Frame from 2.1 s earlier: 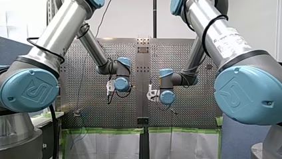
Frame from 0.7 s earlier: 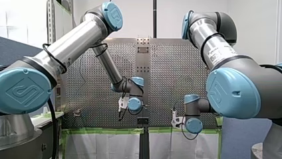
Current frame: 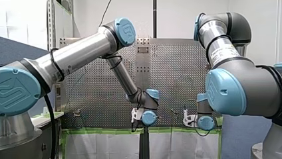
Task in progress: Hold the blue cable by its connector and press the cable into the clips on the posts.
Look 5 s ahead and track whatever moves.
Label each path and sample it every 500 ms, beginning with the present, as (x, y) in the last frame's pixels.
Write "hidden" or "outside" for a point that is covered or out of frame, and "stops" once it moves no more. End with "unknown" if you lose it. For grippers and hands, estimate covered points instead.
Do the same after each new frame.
blue cable: (121, 84) (123, 86) (124, 87) (125, 87) (125, 87) (126, 87) (126, 87) stops
robot's left gripper: (153, 114) (154, 120) (153, 122) (158, 115) (158, 115) (159, 117) (161, 115) (160, 111) (160, 113) (160, 112) (161, 110)
robot's right gripper: (199, 118) (202, 117) (203, 118) (206, 116) (209, 119) (212, 119) (211, 116) (210, 114) (211, 117) stops

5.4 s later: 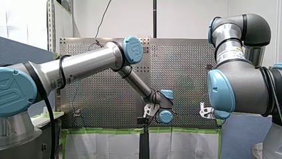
robot's left gripper: (161, 110) (161, 110) (158, 110) (157, 109) (155, 107) (153, 106) (153, 106) (150, 106) (150, 105) (152, 107) (152, 109)
robot's right gripper: (213, 114) (212, 113) (206, 114) (206, 112) (206, 111) (205, 110) (205, 106) (211, 106) (219, 104) (214, 102) (213, 107)

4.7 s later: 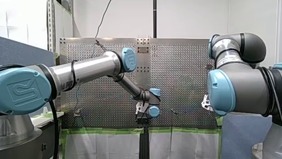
robot's left gripper: (152, 107) (153, 112) (162, 113) (176, 117) (175, 114) (175, 114) (176, 116) (176, 116) (175, 117) (179, 112) (178, 100)
robot's right gripper: (213, 105) (213, 107) (212, 107) (210, 107) (209, 107) (208, 107) (207, 107) (207, 107) stops

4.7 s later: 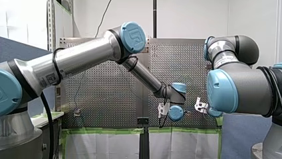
blue cable: (126, 87) (126, 86) (126, 86) (126, 86) (126, 86) (126, 86) (125, 86) (125, 81) (125, 73) (124, 70) (123, 69)
robot's left gripper: (180, 108) (176, 96) (173, 88) (166, 82) (160, 77) (154, 70) (146, 63) (138, 71) (128, 92) (116, 100) (114, 100)
robot's right gripper: (205, 107) (204, 108) (203, 109) (203, 109) (204, 104) (201, 96) (191, 90) (182, 85) (175, 80) (164, 72) (163, 90)

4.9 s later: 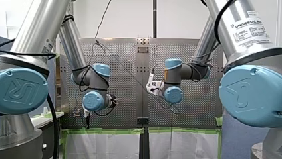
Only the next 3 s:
robot's left gripper: (114, 101) (112, 96) stops
robot's right gripper: (162, 86) (167, 99) (171, 103) (173, 103) stops

